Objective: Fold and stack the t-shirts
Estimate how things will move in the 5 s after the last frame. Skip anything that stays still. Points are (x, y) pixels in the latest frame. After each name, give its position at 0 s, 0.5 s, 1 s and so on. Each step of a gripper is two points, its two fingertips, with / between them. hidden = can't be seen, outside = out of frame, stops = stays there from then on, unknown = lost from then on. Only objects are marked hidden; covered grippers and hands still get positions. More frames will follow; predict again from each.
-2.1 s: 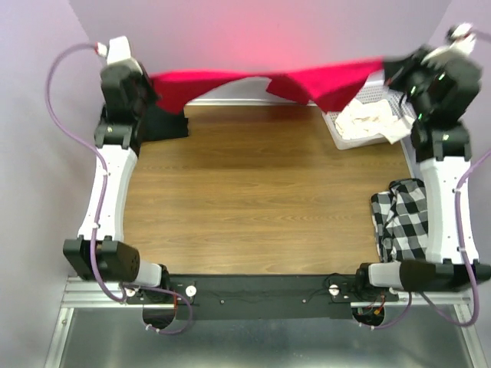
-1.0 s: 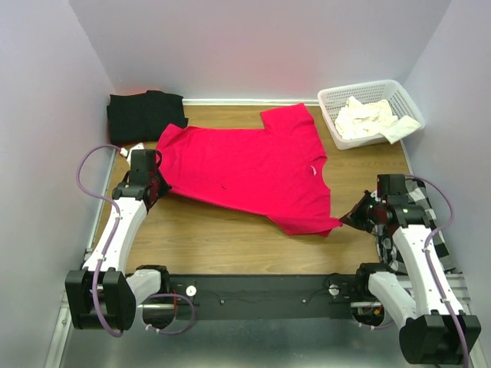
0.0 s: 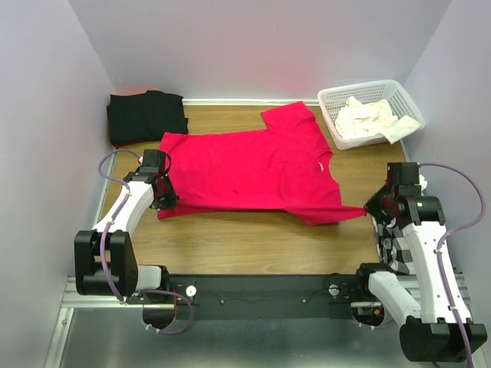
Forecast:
robot's left gripper: (174, 206)/(174, 206) (175, 210)/(175, 210) (175, 206)/(175, 206) (176, 202)/(176, 202) (175, 194)/(175, 194) (177, 193)/(177, 193) (178, 179)/(178, 179) (165, 181)/(171, 180) (165, 189)/(171, 187) (168, 203)/(170, 202) (171, 213)/(171, 213)
robot's right gripper: (369, 209)/(369, 209) (364, 214)/(364, 214) (361, 199)/(361, 199) (352, 180)/(352, 180) (345, 157)/(345, 157) (336, 160)/(336, 160) (328, 135)/(335, 140) (303, 165)/(311, 169) (306, 186)/(314, 190) (310, 194)/(317, 197) (314, 198)/(322, 202)

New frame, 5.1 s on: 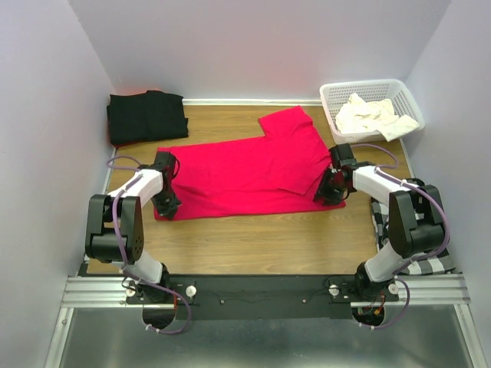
robot's left gripper: (171, 218)/(171, 218) (169, 212)/(169, 212) (163, 188)/(172, 184) (164, 196)/(172, 192) (165, 197)/(173, 194) (165, 197)/(173, 194) (165, 198)/(172, 195) (165, 197)/(172, 195) (165, 198)/(172, 195) (169, 193)/(175, 192) (175, 182)/(179, 181)
robot's right gripper: (316, 200)/(324, 204) (324, 206)/(332, 209) (310, 187)/(317, 191) (299, 196)/(306, 199) (299, 203)/(304, 205) (299, 199)/(299, 199) (297, 185)/(297, 185) (285, 166)/(285, 166) (278, 168)/(283, 169) (289, 181)/(299, 183) (293, 178)/(303, 181)

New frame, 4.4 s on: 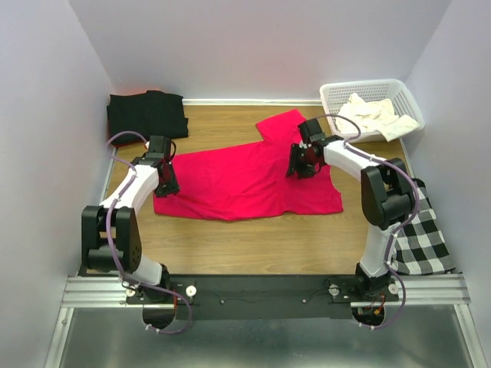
red t-shirt: (255, 174) (257, 169) (259, 164) (259, 162) (259, 162) (259, 162) (259, 162) (258, 163) (257, 165) (256, 168) (256, 172)
robot's left gripper: (168, 195)/(174, 193) (174, 182)/(178, 181) (179, 167)/(183, 166) (177, 155)/(182, 154) (176, 165)/(181, 164) (176, 175)/(181, 174) (176, 178)/(176, 178) (171, 182)/(171, 182) (167, 205)/(167, 205) (158, 216)/(166, 212) (157, 214)/(170, 208)
robot's right gripper: (287, 176)/(297, 178) (292, 180)/(301, 182) (297, 175)/(306, 178) (298, 172)/(307, 175) (300, 169)/(309, 173) (301, 164)/(310, 168) (301, 165)/(310, 169) (301, 166)/(311, 169) (301, 166)/(310, 169) (304, 185)/(314, 188) (307, 191)/(317, 194)

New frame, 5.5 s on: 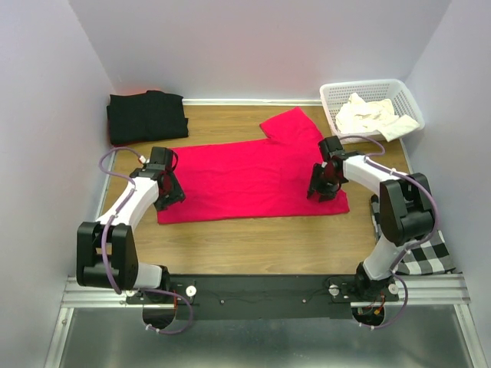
red t-shirt: (257, 174) (259, 176) (259, 176) (259, 176) (258, 179) (258, 185) (257, 189) (257, 192) stops
robot's left gripper: (168, 207)/(181, 201) (173, 225)/(185, 220) (172, 216)/(184, 211) (176, 208)/(188, 203) (177, 209)/(188, 204) (174, 220)/(186, 215) (168, 200)/(180, 195) (155, 167)/(176, 158) (163, 158)/(175, 153) (162, 164)/(173, 160) (167, 161)/(167, 161)
robot's right gripper: (309, 197)/(319, 200) (310, 200)/(320, 203) (310, 200)/(320, 203) (310, 199)/(320, 202) (310, 200)/(319, 204) (311, 209)/(321, 213) (315, 216)/(326, 220) (311, 181)/(321, 185) stops

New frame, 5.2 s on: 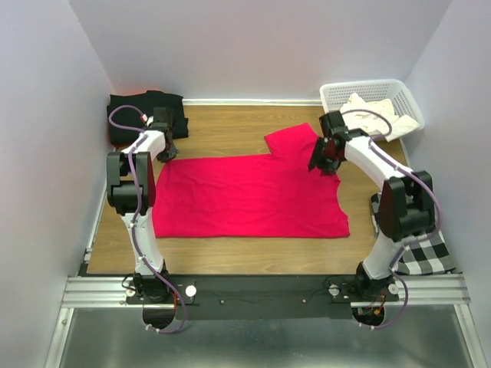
robot's left gripper: (166, 161)/(167, 161) (158, 166)/(167, 162) (153, 164)/(163, 160) (152, 164)/(162, 160) (157, 160)/(161, 159) (160, 159)/(160, 159) stops
robot's right gripper: (311, 170)/(321, 174) (306, 157)/(316, 160) (307, 161)/(316, 164) (307, 163)/(316, 166) (307, 167)/(317, 170) (308, 166)/(317, 169) (305, 133)/(314, 135) (306, 128)/(315, 129) (303, 125)/(311, 127) (307, 126)/(307, 126) (312, 123)/(312, 123)

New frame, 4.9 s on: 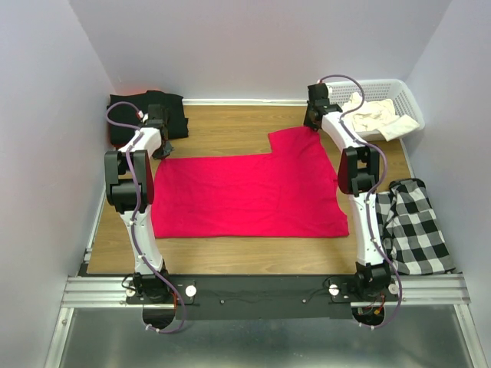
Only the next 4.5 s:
robot's left gripper: (162, 158)/(162, 158) (161, 152)/(161, 152) (156, 144)/(156, 144) (155, 156)/(155, 156) (150, 157)/(150, 157) (150, 166)/(150, 166) (151, 181)/(151, 181) (152, 188)/(152, 188) (151, 194)/(155, 191) (141, 177)/(145, 174)
robot's right gripper: (310, 126)/(310, 126) (317, 106)/(317, 106) (322, 114)/(322, 114) (332, 122)/(332, 122) (337, 150)/(337, 150) (344, 157)/(344, 157) (343, 181)/(343, 181) (342, 193)/(342, 193) (335, 201)/(345, 205) (331, 187)/(341, 191)

